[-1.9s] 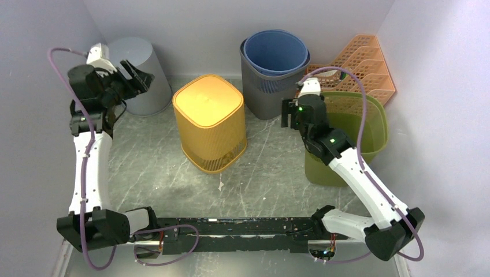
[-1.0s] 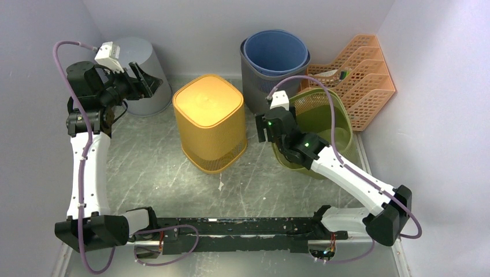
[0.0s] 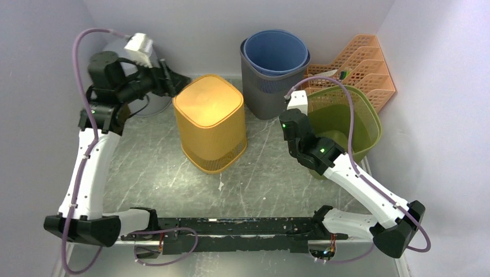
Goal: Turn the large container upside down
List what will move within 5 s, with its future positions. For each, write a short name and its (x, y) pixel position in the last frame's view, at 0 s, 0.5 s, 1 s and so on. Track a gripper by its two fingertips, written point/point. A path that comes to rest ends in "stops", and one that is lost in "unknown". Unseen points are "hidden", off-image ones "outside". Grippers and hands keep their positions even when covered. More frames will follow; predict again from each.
olive green slotted bin: (339, 131) (337, 140) (339, 139) (340, 139) (339, 140) (318, 135) (281, 130) (233, 126) (208, 142) (207, 153) (203, 156)
yellow slotted bin: (211, 122) (210, 122) (207, 121) (180, 107) (163, 102) (158, 101) stops
robot's left gripper: (177, 76)/(191, 80) (239, 99)/(253, 110) (247, 104)/(263, 115) (207, 116)/(227, 121) (160, 118)/(180, 114) (170, 114)/(188, 113) (159, 87)/(179, 88) (147, 89)/(168, 89) (140, 90)/(162, 90) stops
robot's right gripper: (293, 122)/(295, 122) (305, 115)/(306, 115) (309, 113)/(311, 113) (310, 114)/(312, 114) (310, 116)/(311, 116) (301, 114)/(303, 114) (260, 111)/(262, 111) (208, 126)/(209, 125) (216, 131)/(217, 131) (243, 139)/(244, 139) (230, 140)/(230, 140)

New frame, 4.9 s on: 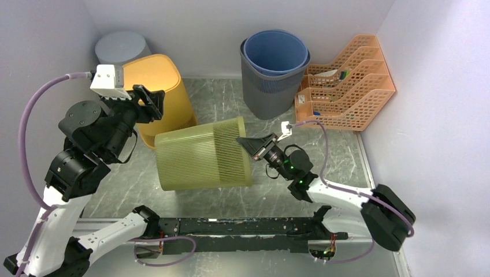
olive green slotted bin: (204, 155) (198, 159) (213, 143) (229, 134) (239, 139) (252, 142) (248, 141) (210, 148) (157, 163) (146, 168) (144, 168)
robot's left gripper: (142, 90)/(164, 91) (141, 89)/(163, 90) (144, 88)/(166, 89) (145, 89)/(167, 89) (147, 91)/(168, 92) (149, 94)/(170, 95) (154, 93)/(176, 94) (164, 90)/(185, 93) (162, 90)/(183, 94) (164, 95)/(185, 99) (166, 96)/(186, 100)
robot's right gripper: (237, 139)/(238, 139) (223, 142)/(223, 142) (261, 135)/(261, 135) (274, 141)/(273, 142) (279, 147)/(279, 150) (290, 134)/(293, 137) (292, 142)/(296, 144) (249, 136)/(254, 136) (182, 152)/(187, 150) (178, 154)/(182, 153) (194, 120)/(199, 119)

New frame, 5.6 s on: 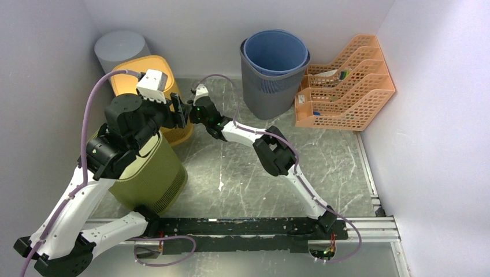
olive green slotted bin: (140, 168) (125, 168) stops
yellow slotted bin: (152, 101) (124, 108) (120, 109) stops
robot's left gripper: (171, 101)/(191, 106) (172, 102)/(192, 107) (172, 100)/(193, 105) (174, 97)/(195, 101) (173, 98)/(194, 102) (172, 98)/(193, 102) (170, 99)/(192, 103) (167, 99)/(190, 103) (165, 100)/(188, 104) (163, 100)/(186, 104) (160, 103)/(183, 106)
robot's right gripper: (187, 113)/(192, 112) (153, 137)/(156, 133) (181, 127)/(187, 123) (235, 73)/(244, 70) (249, 54)/(265, 50) (246, 57)/(269, 51) (243, 55)/(262, 50) (243, 53)/(259, 50) (247, 43)/(260, 41) (244, 47)/(257, 45) (244, 49)/(249, 48)

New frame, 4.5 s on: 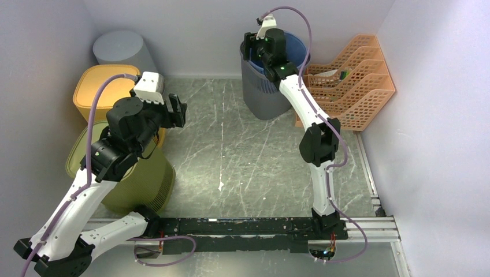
blue bucket: (273, 69) (276, 68) (275, 70) (275, 76) (275, 83) (275, 84) (275, 83) (275, 83) (275, 83) (275, 83) (280, 79)
dark grey slotted bin: (273, 77) (275, 77) (274, 80) (273, 85) (273, 92) (273, 94) (273, 93) (273, 93) (273, 93) (273, 93) (276, 90)
robot's left gripper: (163, 101)/(186, 104) (159, 103)/(183, 106) (157, 103)/(181, 106) (157, 105)/(180, 108) (157, 107)/(181, 110) (158, 108)/(181, 111) (159, 110)/(182, 113) stops
robot's right gripper: (243, 47)/(257, 45) (244, 49)/(249, 49) (248, 57)/(249, 57) (250, 79)/(251, 78) (245, 75)/(257, 71) (237, 70)/(247, 67) (241, 70)/(253, 68) (242, 68)/(256, 66) (244, 68)/(247, 67) (245, 68)/(246, 68) (251, 64)/(252, 64)

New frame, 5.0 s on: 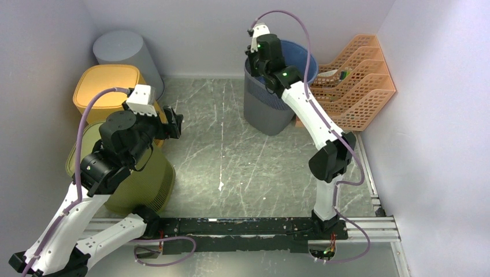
blue bucket: (280, 79) (283, 45) (278, 50) (260, 80) (240, 125) (222, 157) (228, 159) (233, 158) (237, 150) (250, 141) (257, 140)
robot's left gripper: (157, 112)/(181, 115) (157, 109)/(183, 112) (135, 78)/(166, 80) (135, 78)/(166, 79) (138, 79)/(168, 79) (142, 79)/(171, 80) (142, 80)/(172, 81) (149, 82)/(178, 83) (149, 82)/(178, 83) (147, 82)/(176, 84) (151, 87)/(180, 90)
robot's right gripper: (252, 63)/(254, 63) (273, 28)/(275, 28) (275, 34)/(277, 33) (275, 65)/(276, 63) (236, 128)/(237, 127) (224, 144)/(224, 144) (256, 149)/(257, 149) (263, 151)/(263, 151) (266, 135)/(266, 135) (292, 130)/(292, 131) (300, 134)/(300, 135)

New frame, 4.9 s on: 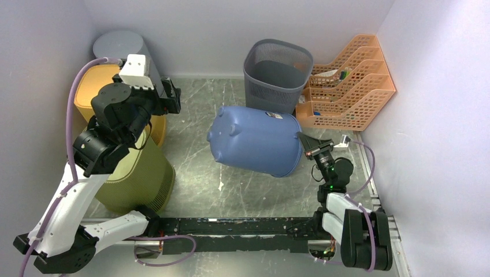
olive green slotted bin: (126, 168) (123, 168) (122, 168) (122, 168) (122, 168) (122, 168) (104, 172) (91, 174) stops
yellow slotted bin: (120, 109) (120, 109) (120, 109) (120, 109) (120, 109) (114, 109) (108, 109) stops
blue bucket: (256, 141) (265, 135) (265, 142) (266, 146) (237, 139) (184, 127) (170, 134) (174, 152) stops
robot's left gripper: (150, 87)/(179, 89) (153, 91)/(181, 93) (154, 93)/(182, 95) (155, 95)/(183, 98) (158, 90)/(186, 94) (161, 87)/(188, 94) (165, 90)/(191, 97) (165, 92)/(192, 97) (161, 90)/(188, 94) (161, 93)/(188, 97) (159, 95)/(186, 98)
robot's right gripper: (298, 134)/(298, 135) (298, 155)/(299, 156) (295, 165)/(298, 168) (294, 162)/(298, 166) (261, 151)/(265, 153) (208, 116)/(211, 118) (188, 117)/(193, 117) (202, 112)/(210, 111) (222, 83)/(236, 79) (244, 66)/(268, 57) (251, 68)/(255, 66)

